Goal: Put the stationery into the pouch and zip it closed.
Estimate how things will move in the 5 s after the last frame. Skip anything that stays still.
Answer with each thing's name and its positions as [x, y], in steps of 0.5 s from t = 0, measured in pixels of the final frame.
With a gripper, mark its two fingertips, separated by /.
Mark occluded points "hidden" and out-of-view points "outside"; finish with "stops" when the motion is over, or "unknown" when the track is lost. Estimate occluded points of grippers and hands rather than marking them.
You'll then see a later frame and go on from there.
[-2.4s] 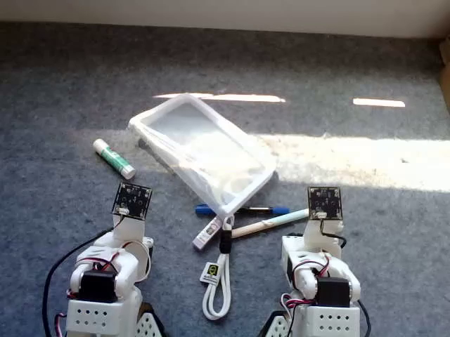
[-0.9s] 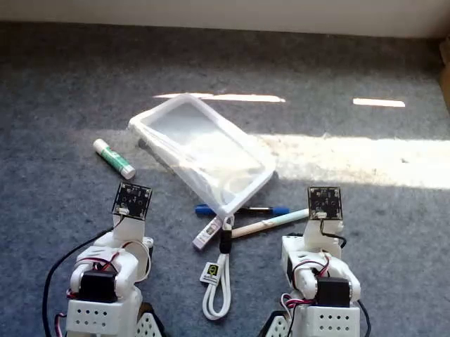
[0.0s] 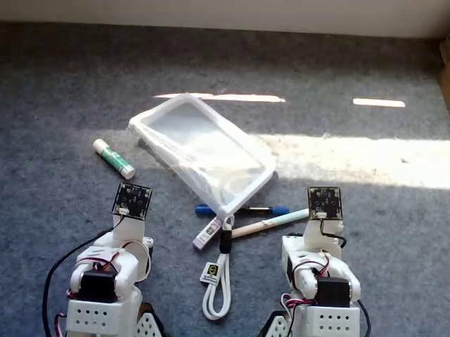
left gripper: [129, 239]/[136, 240] [125, 238]/[132, 239] [122, 237]/[129, 238] stops
right gripper: [304, 238]/[311, 238] [318, 221]/[326, 222] [331, 206]/[340, 208] [328, 199]/[339, 201] [301, 203]/[316, 202] [274, 207]/[293, 204] [254, 213]/[274, 208] [237, 220]/[259, 214] [224, 230]/[247, 223] [221, 241]/[246, 234] [220, 245]/[246, 237]

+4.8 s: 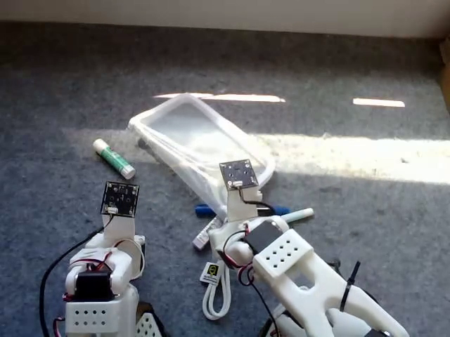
translucent white zipper pouch: [203, 152] [203, 152] [202, 153] [201, 153] [201, 153] [201, 153] [201, 152] [198, 150] [195, 148] [192, 145] [190, 143]
left gripper: [120, 237]/[127, 237] [120, 237]/[127, 237] [120, 237]/[127, 237] [120, 237]/[127, 237] [120, 237]/[127, 237] [120, 237]/[127, 237] [120, 237]/[127, 237] [120, 237]/[127, 237] [120, 237]/[127, 237] [113, 231]/[120, 231] [106, 216]/[113, 216]
right gripper: [222, 245]/[248, 237] [217, 246]/[243, 237] [217, 245]/[240, 238] [217, 244]/[234, 239] [217, 244]/[228, 239] [218, 244]/[227, 240] [217, 240]/[226, 236] [213, 232]/[222, 227] [208, 224]/[217, 219] [202, 215]/[212, 210] [199, 210]/[209, 204]

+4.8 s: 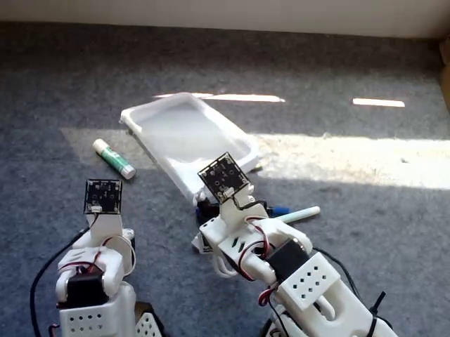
translucent white zipper pouch: [190, 143] [190, 143] [188, 140] [189, 141] [189, 142] [189, 142] [188, 140] [186, 143] [181, 140] [181, 142] [188, 144]
left gripper: [108, 227]/[115, 227] [103, 199]/[110, 199] [94, 169]/[101, 168] [118, 176]/[137, 179] [143, 182]/[173, 190] [157, 185]/[194, 195] [153, 181]/[191, 190] [153, 182]/[188, 194] [146, 182]/[169, 187] [143, 181]/[154, 184] [138, 178]/[145, 180]
right gripper: [199, 210]/[209, 204] [198, 209]/[208, 204] [190, 192]/[200, 185] [193, 196]/[203, 189] [195, 200]/[205, 193] [198, 204]/[208, 198] [200, 209]/[210, 203] [195, 216]/[205, 209] [195, 216]/[205, 209] [211, 204]/[220, 197] [228, 191]/[238, 186]

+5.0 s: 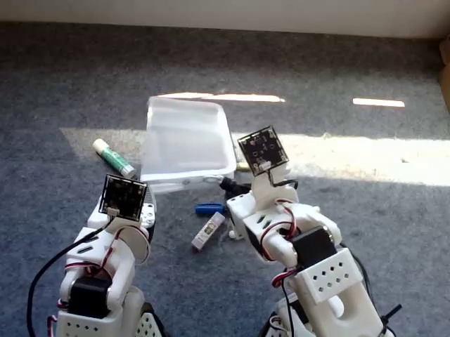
translucent white zipper pouch: [188, 144] [185, 143] [185, 146] [192, 149] [184, 150] [171, 152] [139, 151] [116, 157] [117, 155] [127, 157] [136, 156]
left gripper: [138, 178]/[145, 180] [135, 178]/[142, 180] [131, 177]/[139, 179] [127, 178]/[162, 185] [129, 176]/[156, 181] [116, 167]/[125, 172] [79, 159]/[87, 167] [57, 170]/[66, 176] [57, 167]/[66, 172] [67, 156]/[75, 158] [77, 153]/[84, 154]
right gripper: [228, 191]/[238, 186] [245, 183]/[255, 177] [247, 174]/[258, 167] [237, 179]/[248, 171] [231, 184]/[245, 177] [241, 186]/[267, 176] [253, 175]/[296, 169] [256, 178]/[296, 174] [257, 193]/[295, 190] [263, 203]/[297, 204] [274, 204]/[302, 213]

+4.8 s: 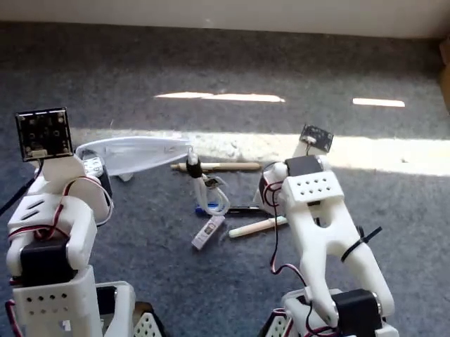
pastel pink and mint pen: [275, 222] [275, 222] [274, 221] [273, 220] [272, 220] [272, 221] [273, 221] [273, 222] [274, 224] [275, 223] [276, 213]
right gripper: [269, 204]/[300, 211] [282, 203]/[306, 216] [284, 204]/[306, 218] [286, 204]/[305, 220] [287, 205]/[305, 221] [287, 206]/[301, 221] [285, 208]/[296, 220] [286, 210]/[294, 219] [286, 210]/[293, 220] [284, 206]/[294, 215] [282, 194]/[293, 201]

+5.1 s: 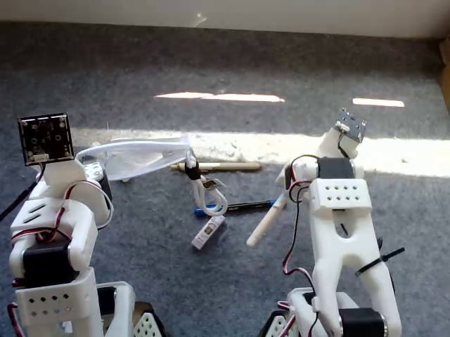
pastel pink and mint pen: [276, 208] [245, 190] [208, 165] [174, 146] [156, 154] [142, 161] [142, 166] [140, 165] [138, 163] stops
right gripper: [282, 190]/[293, 197] [243, 162]/[257, 164] [201, 142]/[218, 139] [164, 129]/[182, 123] [145, 145]/[160, 135] [131, 159]/[142, 147] [135, 168]/[145, 155] [142, 167]/[158, 147] [171, 150]/[190, 133] [205, 134]/[228, 124] [247, 137]/[269, 138]

